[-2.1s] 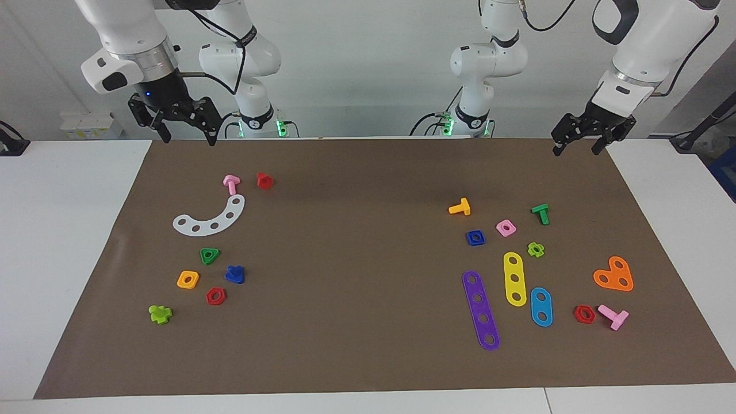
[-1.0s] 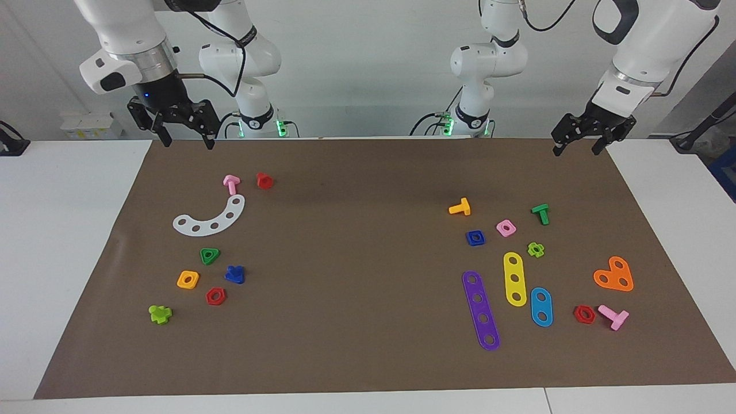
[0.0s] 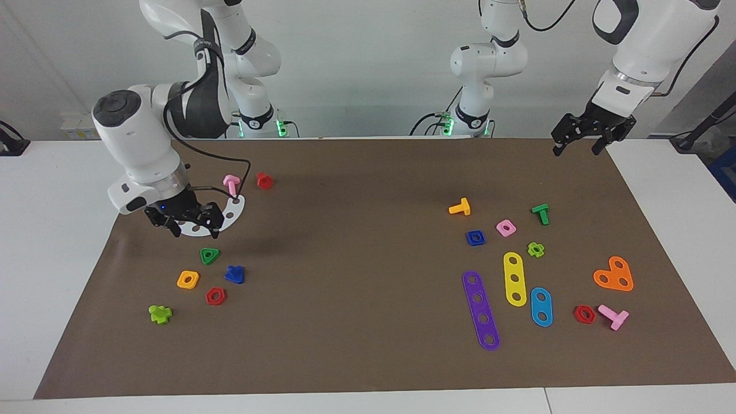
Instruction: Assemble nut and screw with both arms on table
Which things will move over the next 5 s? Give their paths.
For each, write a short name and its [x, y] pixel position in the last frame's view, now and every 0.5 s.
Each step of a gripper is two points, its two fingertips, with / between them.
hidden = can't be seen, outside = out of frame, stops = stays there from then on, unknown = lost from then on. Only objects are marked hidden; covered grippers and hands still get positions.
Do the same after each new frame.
blue screw: [235, 275] [235, 275] [235, 275] [234, 275] [247, 274] [294, 265] [341, 249] [368, 241] [375, 243] stops
robot's left gripper: [559, 153]/[595, 151] [559, 153]/[595, 151] [559, 153]/[595, 151] [559, 153]/[595, 151] [559, 152]/[595, 151] [559, 152]/[595, 151] [559, 152]/[595, 151] [559, 152]/[595, 151] [559, 152]/[595, 151] [554, 153]/[591, 152] [530, 167]/[565, 167]
robot's right gripper: [179, 230]/[214, 232] [199, 258]/[232, 258] [223, 272]/[250, 270] [220, 273]/[244, 271] [228, 272]/[235, 272] [288, 262]/[295, 262] [345, 240]/[351, 241] [369, 237]/[375, 238] [372, 238]/[379, 239] [364, 237]/[384, 240] [298, 234]/[332, 241]

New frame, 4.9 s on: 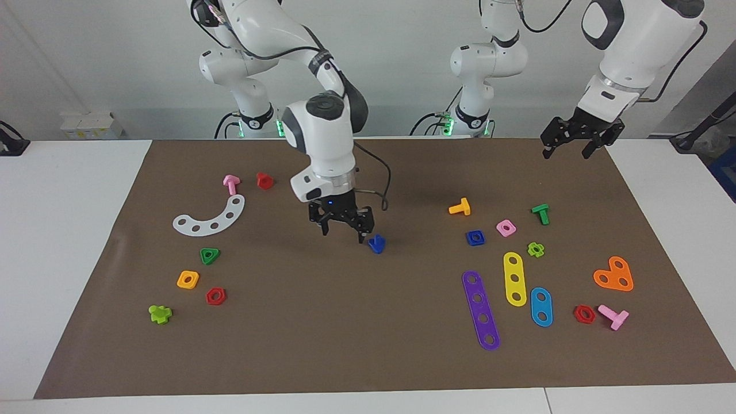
blue square nut: [475, 238] [475, 238] [475, 238] [475, 238] [471, 238] [424, 233] [383, 232] stops
robot's left gripper: [541, 159]/[577, 158] [494, 216]/[524, 214] [467, 233]/[493, 230] [467, 239]/[488, 237] [468, 239]/[482, 238] [410, 232]/[425, 230] [375, 234]/[390, 233] [371, 236]/[386, 234] [371, 235]/[385, 233] [368, 235]/[396, 233] [438, 226]/[470, 222]
robot's right gripper: [318, 234]/[351, 242] [234, 212]/[271, 219] [177, 183]/[217, 191] [180, 175]/[220, 182] stops

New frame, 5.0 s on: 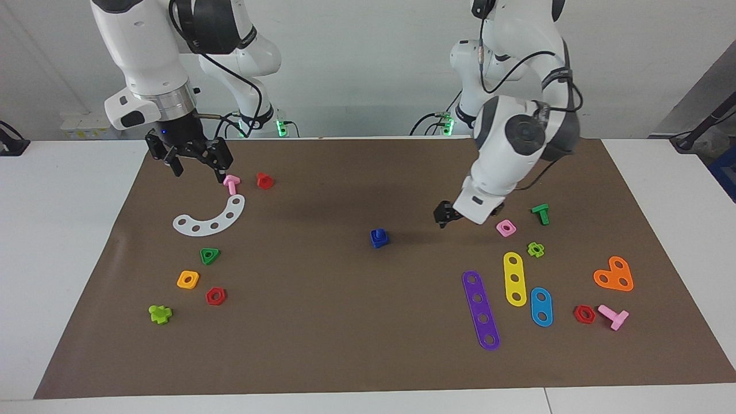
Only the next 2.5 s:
robot's left gripper: [443, 225]/[475, 221] [527, 187]/[561, 181] [543, 157]/[578, 152] [559, 157]/[596, 157] stops

